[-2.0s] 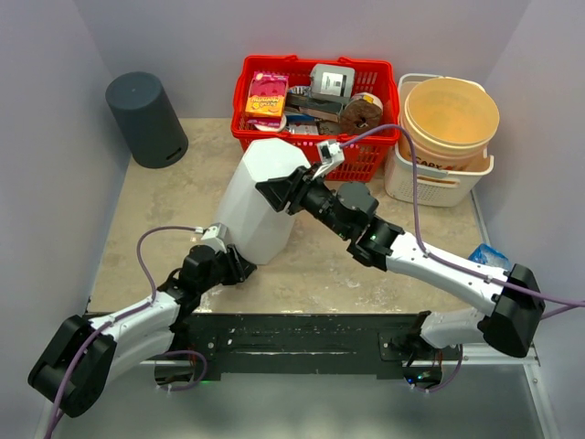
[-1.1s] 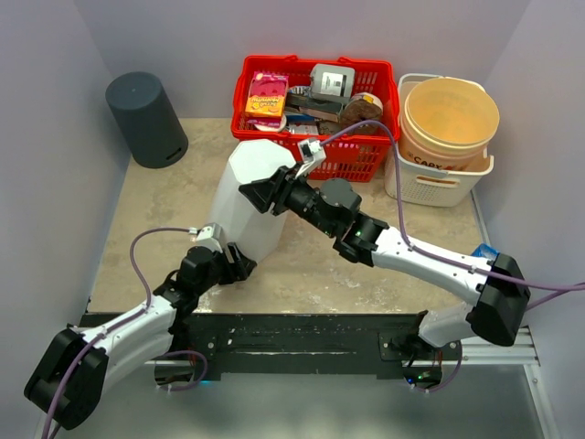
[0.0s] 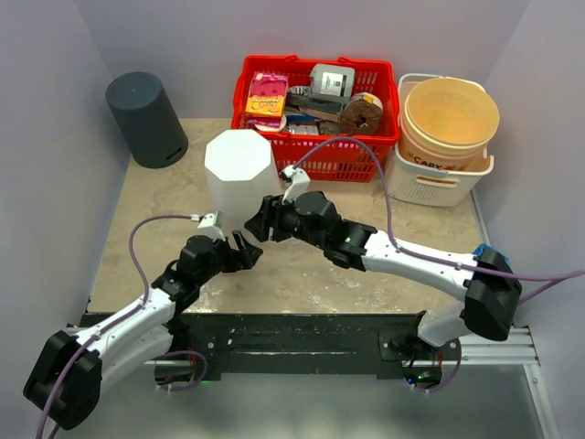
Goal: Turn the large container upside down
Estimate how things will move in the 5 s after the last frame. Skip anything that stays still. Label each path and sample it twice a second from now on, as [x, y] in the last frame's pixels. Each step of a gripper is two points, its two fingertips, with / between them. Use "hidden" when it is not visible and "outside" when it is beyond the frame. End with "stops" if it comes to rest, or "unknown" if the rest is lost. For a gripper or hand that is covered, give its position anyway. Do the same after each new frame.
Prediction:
white octagonal bin: [245, 187] [245, 187] [245, 187] [245, 187] [245, 187] [233, 180] [215, 170] [206, 160] [206, 145] [206, 130] [207, 116]
left gripper: [237, 230]/[262, 251] [239, 229]/[264, 246] [236, 234]/[266, 234] [254, 230]/[286, 229] [260, 219]/[296, 218] [227, 203]/[264, 200] [192, 193]/[227, 187] [181, 180]/[214, 175] [188, 164]/[217, 162] [197, 149]/[218, 147] [205, 139]/[222, 135]
right gripper: [245, 225]/[262, 241] [297, 209]/[309, 233] [327, 207]/[335, 231] [329, 206]/[337, 230] [331, 208]/[340, 230] [331, 209]/[339, 232] [329, 210]/[337, 232] [326, 211]/[334, 233] [324, 212]/[332, 232] stops

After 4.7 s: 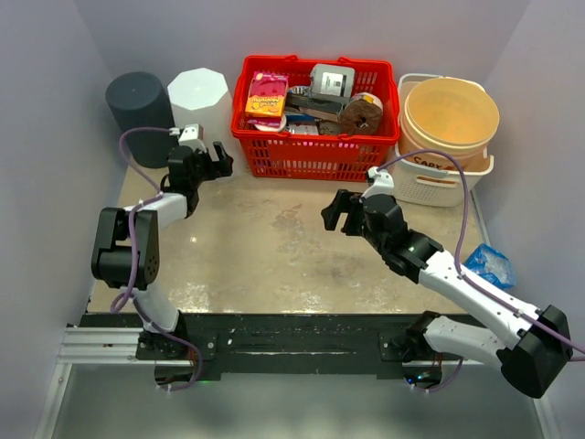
white octagonal bin: [207, 124] [207, 112] stops
left gripper: [199, 145]/[218, 142] [207, 136]/[224, 132] [205, 145]/[227, 147] [200, 156]/[228, 165] [195, 168]/[224, 181] [196, 179]/[220, 195] [197, 186]/[217, 203] stops
right gripper: [322, 211]/[329, 230] [322, 210]/[330, 228] [334, 209]/[341, 229] [351, 205]/[359, 224] [378, 186]/[393, 203] [414, 155]/[431, 173] [440, 132]/[455, 151] [443, 129]/[455, 148] [444, 128]/[455, 146] stops

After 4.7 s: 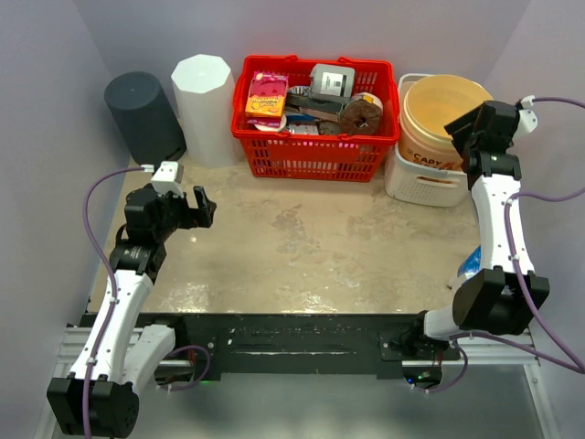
large yellow bucket: [448, 119] [447, 116] [446, 113] [446, 109] [450, 103] [451, 109] [454, 112] [458, 107] [468, 90] [473, 74] [467, 71]
right gripper: [445, 127]/[452, 142] [450, 131]/[456, 143] [456, 136]/[460, 145] [460, 137]/[463, 145] [463, 136]/[466, 142] [464, 140]/[467, 146] [468, 141]/[471, 148] [474, 140]/[476, 146] [482, 134]/[483, 141] [489, 129]/[488, 137] [495, 123]/[493, 131]

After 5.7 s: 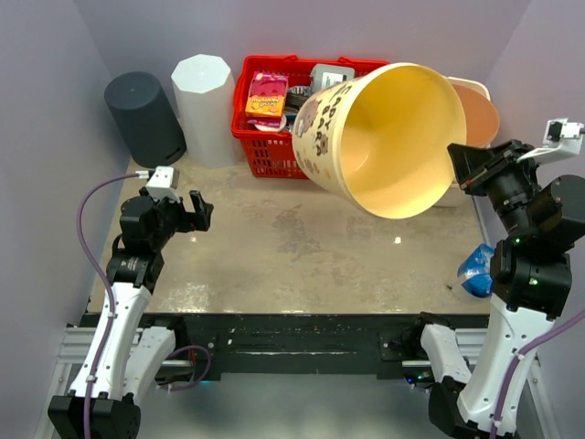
large yellow bucket: [379, 140] [366, 184] [377, 192] [387, 198] [372, 201] [357, 203] [336, 205] [309, 204] [304, 207] stops
left gripper: [194, 191]/[213, 206] [194, 191]/[214, 206] [198, 191]/[219, 207] [203, 193]/[226, 209] [217, 193]/[240, 208] [230, 194]/[253, 207] [240, 192]/[266, 207] [247, 191]/[276, 210] [260, 212]/[265, 216] [262, 216]/[267, 220] [262, 225]/[268, 229]
right gripper: [448, 145]/[452, 149] [431, 177]/[435, 181] [432, 191]/[437, 195] [435, 194]/[440, 198] [405, 181]/[410, 182] [375, 168]/[380, 166] [336, 166]/[341, 163] [287, 184]/[293, 179] [274, 195]/[279, 190] [278, 198]/[283, 193] [281, 204]/[286, 199]

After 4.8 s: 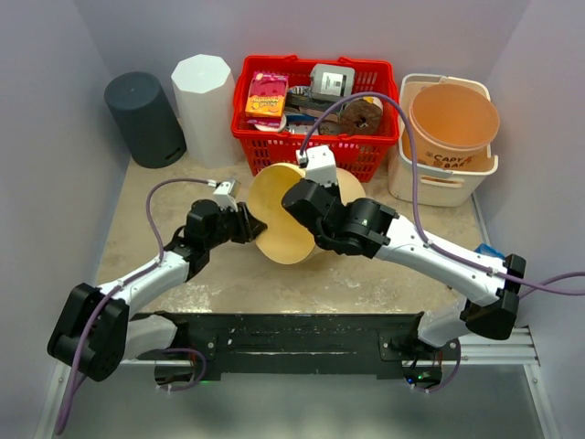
large yellow bucket: [306, 211] [300, 208] [295, 207] [291, 208] [287, 209] [291, 210] [301, 210] [303, 207] [308, 206] [315, 210] [319, 221]
left gripper: [262, 222]/[268, 227] [262, 230]/[267, 235] [255, 228]/[263, 234] [242, 215]/[257, 226] [229, 203]/[250, 218] [228, 191]/[256, 210] [241, 181]/[274, 203] [261, 173]/[289, 199] [273, 179]/[303, 208] [278, 184]/[309, 213] [274, 185]/[304, 212]
right gripper: [282, 203]/[288, 198] [278, 207]/[283, 201] [274, 208]/[279, 210] [270, 205]/[276, 224] [265, 202]/[272, 237] [286, 180]/[288, 223] [327, 146]/[321, 184] [320, 175]/[328, 190] [335, 188]/[344, 205] [344, 191]/[353, 211] [327, 199]/[339, 218]

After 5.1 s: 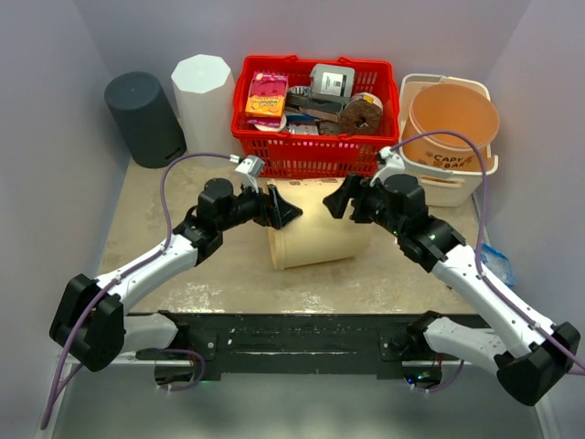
large yellow bucket: [320, 222] [313, 211] [313, 212] [313, 217] [312, 220] [309, 204] [309, 203] [309, 201] [307, 201] [313, 198] [316, 197]
left gripper: [273, 185]/[303, 212] [275, 182]/[301, 210] [264, 177]/[289, 203] [228, 166]/[251, 184] [215, 181]/[227, 201] [216, 190]/[225, 209] [215, 191]/[225, 210] [214, 191]/[226, 210] [221, 190]/[240, 209] [235, 197]/[264, 219] [254, 206]/[284, 231]
right gripper: [324, 200]/[336, 219] [313, 221]/[323, 237] [291, 224]/[304, 242] [271, 219]/[281, 238] [248, 201]/[247, 240] [248, 202]/[230, 234] [228, 209]/[213, 238] [207, 219]/[196, 243] [249, 218]/[235, 243] [311, 209]/[292, 240] [324, 192]/[308, 227]

